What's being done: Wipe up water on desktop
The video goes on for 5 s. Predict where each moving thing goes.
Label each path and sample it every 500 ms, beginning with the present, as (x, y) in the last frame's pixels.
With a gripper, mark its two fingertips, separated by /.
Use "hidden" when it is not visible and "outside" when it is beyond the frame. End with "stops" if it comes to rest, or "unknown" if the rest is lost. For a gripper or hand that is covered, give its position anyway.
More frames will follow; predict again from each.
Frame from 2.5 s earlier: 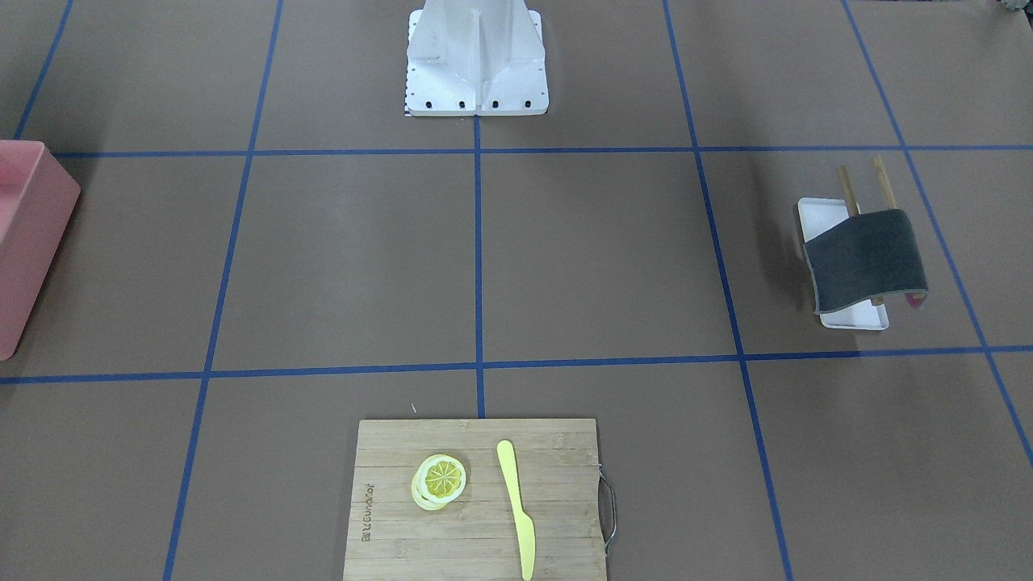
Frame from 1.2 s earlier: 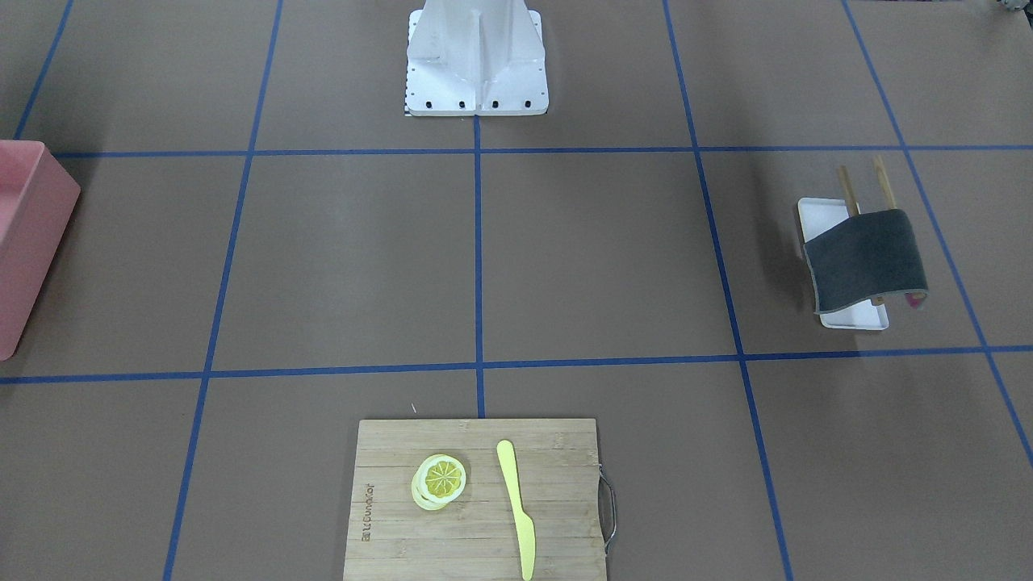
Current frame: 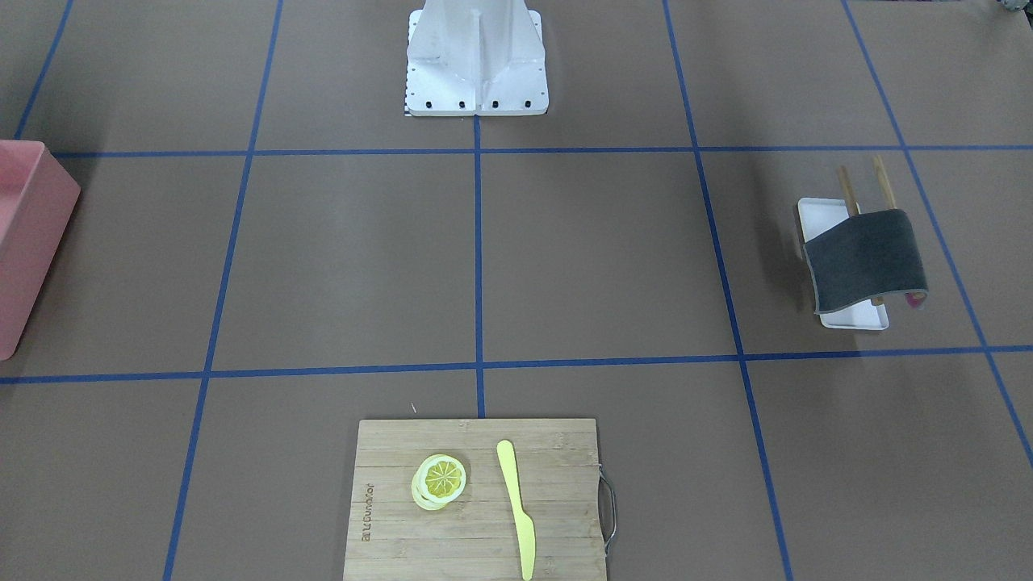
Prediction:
dark grey cloth: (865, 260) (865, 260) (865, 260) (865, 260) (865, 260) (865, 260) (863, 256) (862, 253) (865, 253) (885, 254) (915, 258)
robot's left gripper: outside outside outside outside/(1001, 256) (998, 275)/(951, 274) (942, 271)/(902, 269) (915, 265)/(896, 263) (907, 253)/(894, 252) (909, 249)/(907, 249) (932, 244)/(931, 244) (956, 248)/(955, 248)

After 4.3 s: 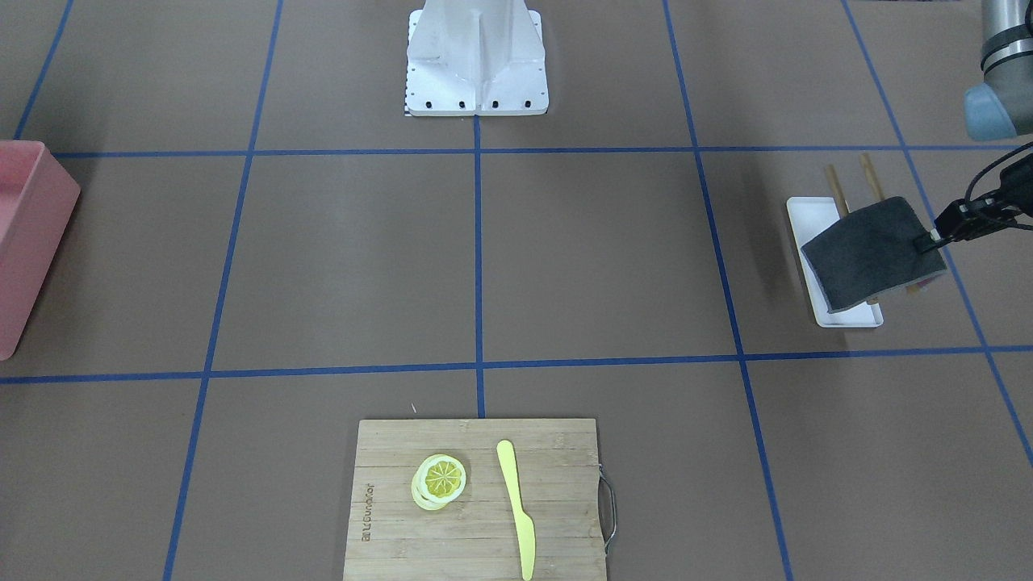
dark grey cloth: (872, 253) (904, 256) (875, 276) (773, 302) (643, 317) (558, 307) (509, 291) (474, 274) (472, 271) stops
robot's left gripper: (919, 249)/(917, 249) (950, 241)/(949, 241) (945, 265)/(945, 266) (816, 296)/(815, 298) (678, 311)/(677, 313) (568, 299)/(567, 301) (516, 276)/(515, 278) (493, 265)/(492, 267) (492, 263)/(491, 265) (488, 260)/(487, 262) (485, 256)/(484, 258)
robot's right gripper: outside outside outside (148, 212)/(87, 261) (246, 203)/(190, 264) (370, 193)/(320, 252) (455, 170)/(411, 225) (461, 168)/(418, 223) (458, 182)/(429, 219) stops

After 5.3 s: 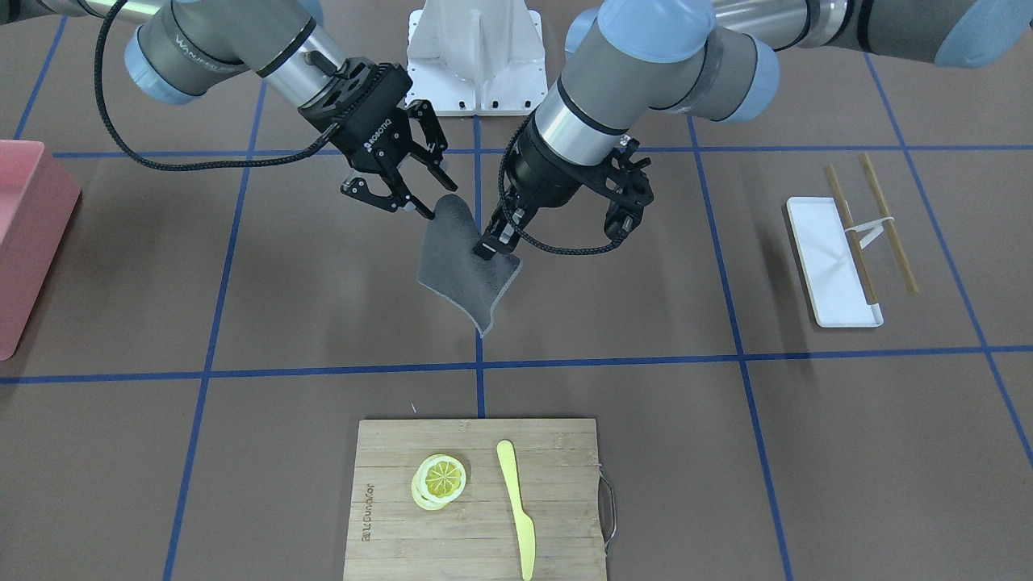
dark grey cloth: (468, 265) (468, 259) (464, 256) (459, 254) (370, 275) (243, 306) (220, 296) (212, 284) (238, 268) (282, 243) (325, 218)
robot's left gripper: (483, 253)/(482, 255) (478, 249)/(477, 251) (477, 247)/(476, 250) (512, 236)/(494, 259) (637, 255)/(598, 280) (761, 286)/(709, 296) (862, 266)/(799, 262) (882, 267)/(818, 264) (887, 270)/(823, 267) (887, 282)/(824, 280) (891, 287)/(828, 286)
robot's right gripper: (454, 191)/(433, 217) (450, 196)/(434, 215) (444, 204)/(442, 205) (442, 203)/(441, 204) (366, 225)/(365, 227) (225, 257)/(223, 258) (125, 268)/(123, 269) (205, 238)/(204, 239) (262, 228)/(260, 229) (340, 207)/(339, 208) (388, 179)/(386, 180)

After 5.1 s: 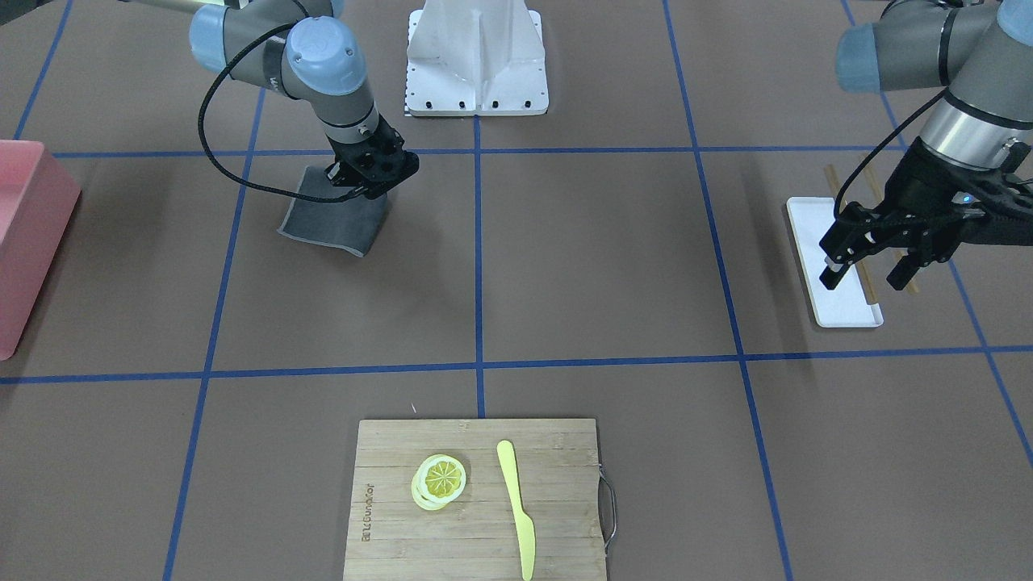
dark grey cloth: (336, 211) (315, 227) (282, 253) (241, 286) (251, 293) (297, 257) (338, 218) (328, 217) (289, 230) (255, 240) hidden
robot's right gripper: (391, 177)/(390, 178) (355, 223)/(354, 224) (302, 272)/(300, 273) (248, 302)/(247, 302) (271, 292)/(269, 292) (338, 232)/(337, 233) (390, 168)/(389, 169) (358, 206)/(357, 207) (309, 225)/(308, 226) (254, 244)/(253, 245) (164, 271)/(162, 272)

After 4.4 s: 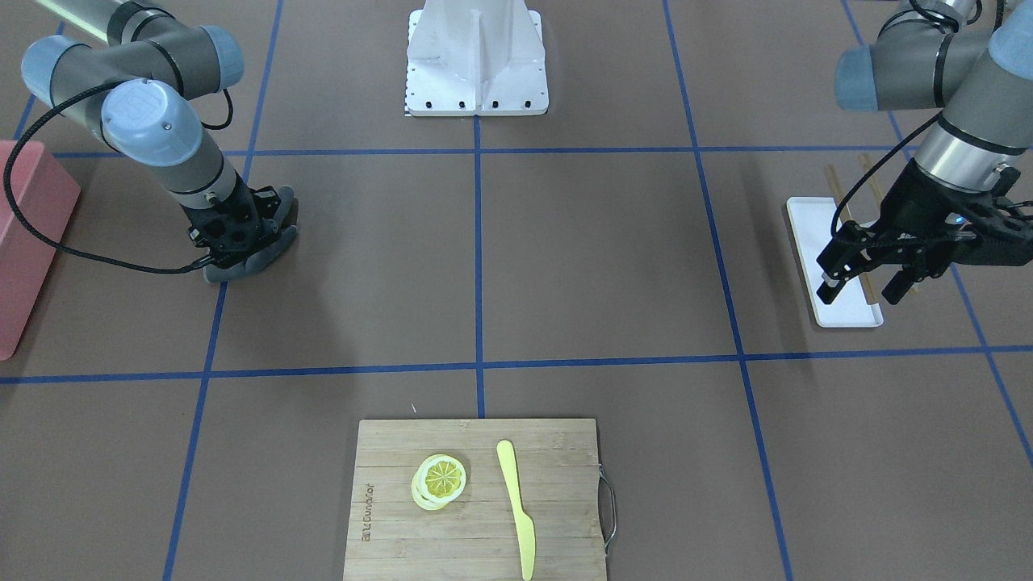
robot's left gripper: (886, 301)/(824, 300) (886, 301)/(824, 300) (888, 297)/(827, 297) (913, 280)/(854, 282) (1018, 254)/(955, 256) outside/(1028, 201) outside/(1030, 181) outside outside outside outside
robot's right gripper: (262, 240)/(261, 241) (179, 269)/(177, 270) (40, 259)/(38, 260) outside outside outside outside outside outside outside outside

